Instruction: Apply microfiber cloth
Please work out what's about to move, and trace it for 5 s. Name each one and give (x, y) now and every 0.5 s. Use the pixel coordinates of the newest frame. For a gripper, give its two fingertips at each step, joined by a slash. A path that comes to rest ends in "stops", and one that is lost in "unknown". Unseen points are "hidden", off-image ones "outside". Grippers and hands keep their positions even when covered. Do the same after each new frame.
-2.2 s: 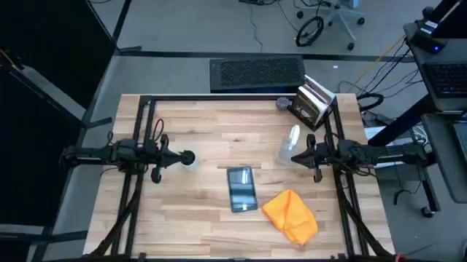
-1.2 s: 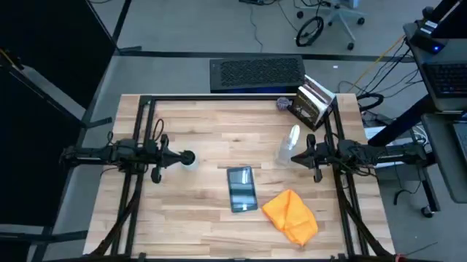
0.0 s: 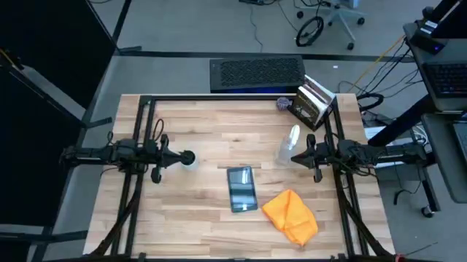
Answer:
clear spray bottle: (287, 148) (287, 148) (287, 148) (287, 148) (287, 148) (287, 148) (287, 148) (287, 148) (285, 148) (278, 149) (272, 149)
left gripper: (183, 158)/(183, 157) (183, 158)/(183, 157) (183, 158)/(183, 157) (183, 158)/(183, 157) (183, 158)/(183, 157) (185, 156)/(185, 154) (184, 155)/(184, 154) (184, 154)/(184, 152) (185, 150)/(185, 148) (184, 146)/(184, 145) (193, 146)/(193, 145)
right gripper: (290, 159)/(290, 159) (290, 159)/(290, 159) (290, 159)/(290, 159) (290, 159)/(290, 159) (290, 159)/(290, 159) (290, 159)/(290, 159) (293, 150)/(293, 151) (298, 140)/(297, 143) (297, 134)/(294, 141) (290, 135)/(285, 146) (282, 138)/(278, 150)

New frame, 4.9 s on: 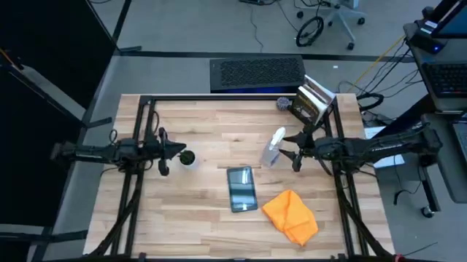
clear spray bottle: (272, 149) (272, 149) (271, 149) (269, 149) (269, 149) (270, 150) (270, 151) (269, 153) (270, 155) (271, 157) (272, 159)
left gripper: (187, 146)/(187, 144) (220, 149)/(220, 147) (247, 154)/(247, 152) (265, 158)/(265, 156) (264, 152)/(264, 151) (262, 146)/(262, 144) (262, 150)/(262, 148) (263, 154)/(263, 152) (259, 160)/(260, 155) (255, 167)/(257, 158) (251, 174)/(254, 161)
right gripper: (282, 138)/(279, 150) (282, 138)/(277, 150) (280, 136)/(274, 149) (279, 135)/(271, 149) (279, 142)/(273, 156) (281, 154)/(278, 169) (279, 158)/(275, 172) (276, 163)/(273, 175) (278, 165)/(275, 177) (281, 165)/(279, 179) (284, 166)/(282, 180)

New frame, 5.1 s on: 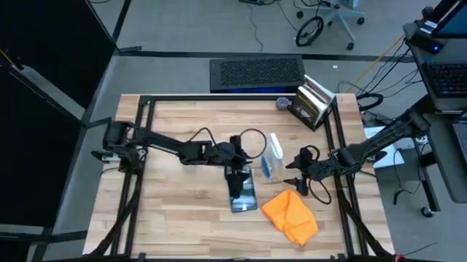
left gripper: (250, 175)/(253, 162) (235, 188)/(237, 175) (228, 199)/(229, 191) (228, 200)/(229, 192) (229, 200)/(229, 192) (230, 200)/(228, 191) (231, 201)/(229, 193) (233, 202)/(231, 195) (234, 202)/(232, 195) (235, 201)/(233, 194) (238, 201)/(237, 197)
right gripper: (285, 167)/(282, 180) (287, 180)/(286, 192) (287, 197)/(286, 209) (283, 197)/(281, 210) (281, 196)/(277, 207) (277, 196)/(273, 205) (269, 194)/(266, 201) (260, 192)/(260, 196) (257, 193)/(257, 196) (255, 194)/(254, 196) (253, 197)/(253, 199)

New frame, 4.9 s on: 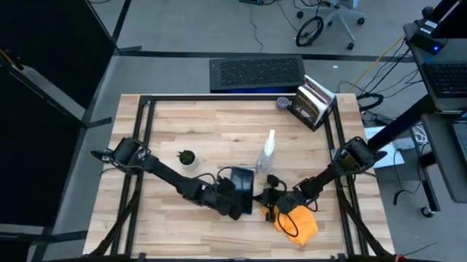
blue tablet: (241, 190) (245, 191) (244, 201) (246, 205) (249, 197) (251, 189) (252, 180) (245, 170) (235, 155) (234, 145) (234, 139)
left gripper: (237, 201)/(236, 196) (241, 201)/(240, 198) (238, 209)/(236, 205) (239, 212)/(239, 208) (248, 203)/(247, 200) (251, 195)/(250, 191) (252, 186)/(251, 182) (246, 175)/(245, 171) (236, 159)/(235, 155) (234, 149)/(233, 145) (234, 143)/(233, 140)
right gripper: (252, 196)/(252, 199) (253, 200)/(253, 202) (260, 202)/(260, 208) (262, 198)/(260, 214) (260, 193)/(257, 203) (258, 184)/(255, 194) (255, 174)/(253, 187) (261, 162)/(260, 178) (286, 142)/(283, 160) (299, 130)/(293, 147) (302, 127)/(293, 142)

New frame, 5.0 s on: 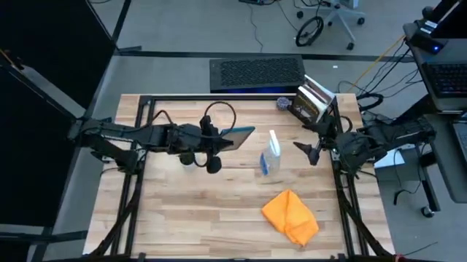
blue tablet: (234, 139) (234, 127) (240, 127) (243, 124) (246, 122) (248, 121) (247, 127) (248, 133) (251, 131) stops
left gripper: (234, 143)/(233, 140) (235, 132)/(234, 129) (242, 132)/(241, 128) (245, 129)/(244, 126) (248, 127)/(247, 123) (250, 126)/(250, 123) (250, 132)/(250, 128) (252, 138)/(251, 134) (256, 137)/(255, 133) (255, 135)/(254, 132) (253, 134)/(252, 130)
right gripper: (302, 127)/(293, 142) (289, 135)/(283, 154) (282, 135)/(281, 154) (277, 135)/(276, 155) (272, 136)/(271, 156) (268, 136)/(267, 157) (269, 137)/(271, 157) (269, 135)/(270, 156) (269, 134)/(268, 155) stops

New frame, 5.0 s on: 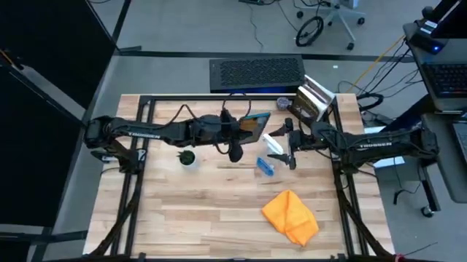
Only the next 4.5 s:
clear spray bottle: (270, 156) (271, 155) (272, 152) (271, 148) (271, 147) (271, 146) (271, 149) (271, 156) (271, 160) (271, 161)
blue tablet: (250, 129) (246, 138) (252, 147) (255, 152) (252, 147) (249, 140) (253, 145) (254, 152) (251, 152) (245, 145)
left gripper: (253, 134)/(252, 130) (249, 143)/(248, 139) (253, 151)/(252, 147) (255, 156)/(254, 152) (250, 152)/(248, 148) (245, 145)/(243, 142) (249, 150)/(248, 147) (250, 157)/(250, 153) (247, 158)/(246, 154) (241, 151)/(240, 147)
right gripper: (268, 135)/(266, 155) (278, 140)/(279, 158) (280, 151)/(280, 167) (278, 159)/(278, 175) (284, 149)/(281, 164) (292, 130)/(283, 144) (288, 128)/(279, 141) (284, 133)/(278, 147) (286, 137)/(280, 152) (290, 139)/(285, 157)

